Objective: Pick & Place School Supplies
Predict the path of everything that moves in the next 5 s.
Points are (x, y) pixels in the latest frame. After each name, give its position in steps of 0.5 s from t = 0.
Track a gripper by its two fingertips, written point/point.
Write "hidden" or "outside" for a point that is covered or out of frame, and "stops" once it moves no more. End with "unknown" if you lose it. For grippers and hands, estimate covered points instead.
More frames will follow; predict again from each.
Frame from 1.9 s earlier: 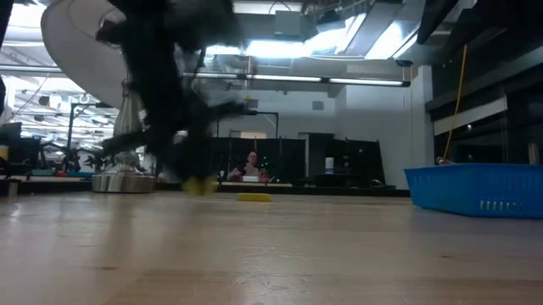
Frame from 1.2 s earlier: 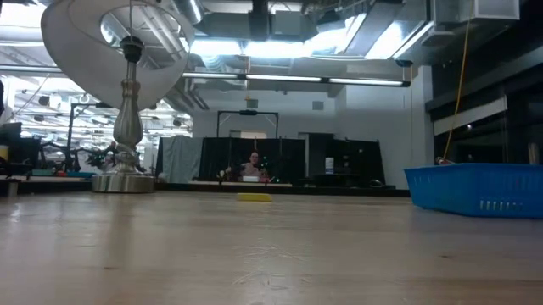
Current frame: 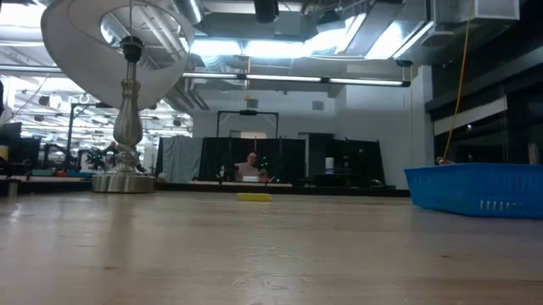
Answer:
yellow eraser: (255, 197) (255, 197) (255, 197) (255, 197) (255, 197) (255, 197) (255, 197) (255, 197) (275, 161) (327, 71) (347, 41)
robot's left gripper: outside outside (249, 87)/(260, 75) (257, 61)/(261, 55) (238, 127)/(233, 123) (242, 177)/(232, 177) (254, 191)/(250, 192) (254, 197)/(250, 198) (270, 180)/(270, 178) (331, 63)/(332, 59) (344, 43)/(347, 37)
robot's right gripper: outside outside (467, 71)/(470, 72) (490, 143)/(494, 143) (483, 160)/(493, 162) (443, 125)/(459, 130) (421, 78)/(436, 86) (425, 76)/(440, 84) (400, 51)/(414, 63) outside/(376, 16) (351, 0)/(369, 26)

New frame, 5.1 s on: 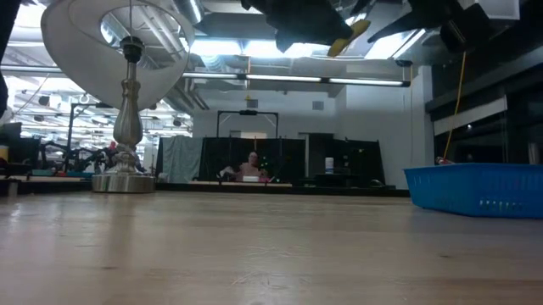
yellow eraser: (349, 38) (349, 38) (396, 85) (479, 109) (490, 154) hidden hidden hidden hidden hidden hidden
robot's left gripper: (345, 40)/(348, 35) (345, 40)/(348, 35) (270, 46)/(270, 29) (225, 14)/outside (225, 13)/outside (186, 75)/(183, 64) (185, 89)/(181, 83) (171, 93)/(169, 89) (147, 96)/(145, 93) (146, 87)/(144, 85) (146, 87)/(144, 84)
robot's right gripper: (350, 5)/(368, 30) (351, 22)/(354, 26) (391, 64)/(394, 67) (479, 86)/(483, 88) (488, 134)/(501, 139) (429, 85)/(452, 106) (425, 27)/(439, 51) (429, 26)/(443, 50) (432, 22)/(445, 46) outside/(458, 16) outside

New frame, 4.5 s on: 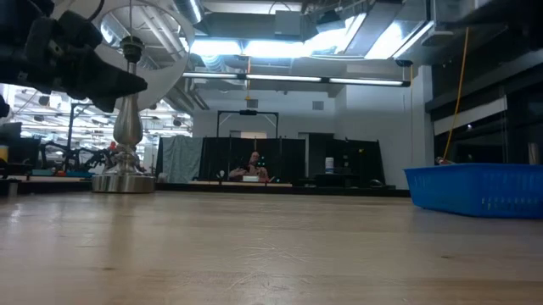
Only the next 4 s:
robot's right gripper: outside/(458, 16) outside (446, 3)/(431, 21) (513, 5)/(485, 23) (472, 33)/(454, 47) stops

